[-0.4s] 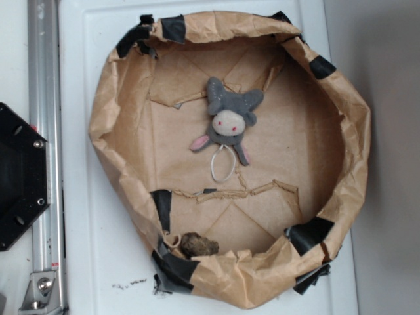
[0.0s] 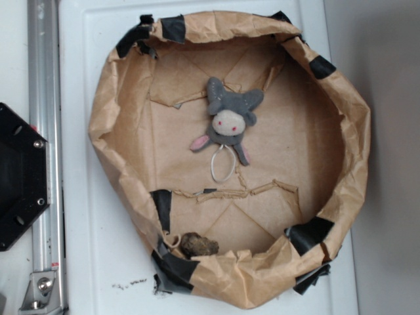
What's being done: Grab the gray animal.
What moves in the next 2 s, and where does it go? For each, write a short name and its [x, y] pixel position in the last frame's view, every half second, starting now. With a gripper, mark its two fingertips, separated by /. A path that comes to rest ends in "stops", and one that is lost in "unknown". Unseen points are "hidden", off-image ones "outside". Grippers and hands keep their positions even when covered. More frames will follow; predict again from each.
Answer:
gray plush animal: [229, 117] [229, 117] hidden [247, 117] [249, 111]
robot's right gripper: outside [147, 104]/[165, 183] [196, 112]/[237, 161] [225, 105]/[262, 143] [241, 105]/[258, 134]

